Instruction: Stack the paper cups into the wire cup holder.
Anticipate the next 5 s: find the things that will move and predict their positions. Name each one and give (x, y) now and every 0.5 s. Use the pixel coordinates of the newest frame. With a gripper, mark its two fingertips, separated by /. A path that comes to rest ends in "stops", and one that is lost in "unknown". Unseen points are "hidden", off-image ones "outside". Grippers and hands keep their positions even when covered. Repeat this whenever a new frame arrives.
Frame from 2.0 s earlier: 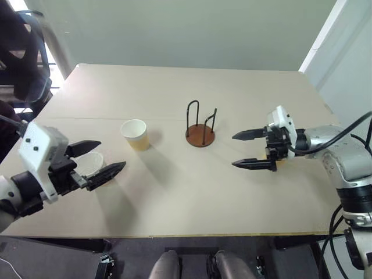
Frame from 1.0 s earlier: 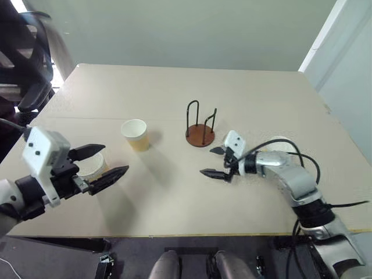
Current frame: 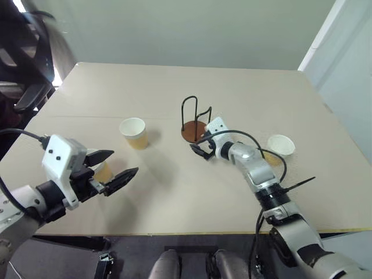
wire cup holder with wooden base: (195, 123) (193, 123) (192, 123) (188, 149) (189, 178) (189, 181) stops
left gripper: (115, 151)/(139, 168) (114, 151)/(138, 167) (113, 150)/(138, 166) (112, 149)/(137, 166) (112, 148)/(137, 165) (111, 148)/(136, 165) (109, 147)/(134, 165) (103, 148)/(127, 166) (104, 143)/(128, 163) (103, 145)/(127, 165) (113, 144)/(136, 168)
right gripper: (202, 130)/(189, 144) (194, 130)/(186, 140) (188, 130)/(185, 134) (187, 158)/(185, 160) (191, 187)/(190, 191) (192, 187)/(192, 197) (204, 177)/(207, 205) (245, 158)/(249, 185) (253, 131)/(255, 159) (267, 134)/(269, 161) (266, 142)/(267, 166)

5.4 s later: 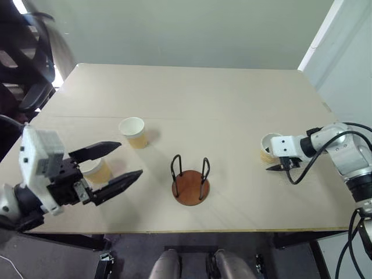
yellow and white paper cup: (272, 148) (248, 148) (220, 148) (195, 153) (192, 157) (187, 167) (188, 174) stops
left gripper: (121, 144)/(143, 170) (124, 155)/(141, 187) (120, 163)/(135, 199) (116, 169)/(131, 206) (115, 169)/(131, 205) (113, 169)/(131, 205) (99, 163)/(120, 198) (44, 142)/(75, 165) (52, 145)/(83, 163) (72, 150)/(99, 167) (87, 157)/(107, 170)
right gripper: (265, 149)/(266, 169) (248, 151)/(245, 167) (227, 149)/(222, 166) (207, 152)/(200, 170) (200, 158)/(196, 174) (190, 168)/(195, 180) (191, 148)/(204, 171) (212, 126)/(214, 147) (214, 109)/(213, 133) (212, 106)/(212, 132) (211, 110)/(211, 136)

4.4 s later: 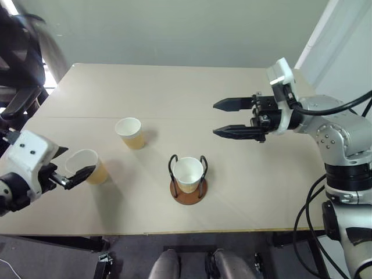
wire cup holder with wooden base: (189, 181) (189, 181) (189, 181) (189, 181) (189, 181) (193, 182) (195, 181) (197, 180) (196, 179) (192, 178) (190, 178)
yellow and white paper cup: (188, 174) (188, 174) (190, 174) (190, 174) (190, 174) (193, 175) (195, 174) (198, 174) (197, 173) (192, 172) (191, 171)
yellow and white paper cup: (86, 167) (88, 166) (86, 162) (120, 132) (161, 121) (185, 132) (190, 139) (195, 147) (193, 154) (190, 155) (190, 161)
yellow and white paper cup: (130, 134) (131, 133) (133, 133) (133, 133) (133, 133) (137, 133) (139, 132) (141, 131) hidden hidden hidden
left gripper: (69, 149)/(96, 166) (85, 155)/(109, 171) (95, 162)/(98, 164) (124, 135)/(127, 139) (157, 124)/(163, 133) (179, 133)/(184, 143) (185, 140)/(190, 150) (191, 147)/(195, 157) (189, 153)/(192, 164) (186, 154)/(190, 164) (188, 153)/(184, 169)
right gripper: (213, 106)/(212, 131) (210, 109)/(210, 135) (213, 113)/(213, 140) (232, 118)/(232, 146) (241, 120)/(239, 148) (241, 121)/(237, 151) (245, 120)/(240, 150) (249, 119)/(243, 149) (252, 118)/(244, 147) (252, 117)/(244, 147) (258, 123)/(251, 153)

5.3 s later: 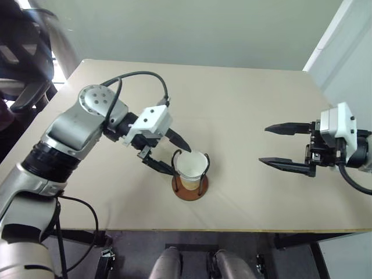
yellow and white paper cup: hidden hidden (143, 130) (140, 129) (151, 125) (189, 119) (186, 136) (187, 144) (188, 149) (185, 154) (186, 163)
left gripper: (191, 152)/(180, 176) (163, 133)/(161, 153) (133, 120)/(139, 135) (137, 130)/(141, 137) (149, 130)/(155, 137) (179, 121)/(188, 137) (177, 135)/(183, 152) (178, 142)/(183, 160) (179, 147)/(183, 165) (181, 148)/(181, 165) (183, 138)/(173, 156)
right gripper: (264, 129)/(258, 159) (264, 129)/(260, 159) (261, 126)/(260, 157) (261, 128)/(260, 159) (262, 118)/(259, 151) (263, 96)/(257, 135) (265, 120)/(261, 155) (268, 131)/(264, 165) (267, 133)/(264, 168) (266, 134)/(263, 168) (264, 128)/(259, 162)

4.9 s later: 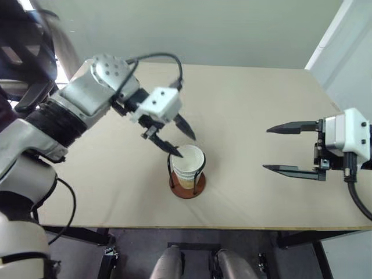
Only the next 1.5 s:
wire cup holder with wooden base: (187, 176) (182, 176) (181, 173) (180, 172)
yellow and white paper cup: (188, 170) (182, 172) (181, 169) (180, 169)
yellow and white paper cup: (188, 167) (182, 169) (181, 166) (180, 165)
yellow and white paper cup: (188, 163) (182, 165) (181, 162) (180, 161)
left gripper: (195, 140)/(183, 158) (137, 136)/(138, 155) (102, 152)/(115, 165) (86, 145)/(103, 155)
right gripper: (266, 131)/(262, 166) (255, 120)/(249, 147) (250, 113)/(244, 137) (246, 109)/(240, 132)

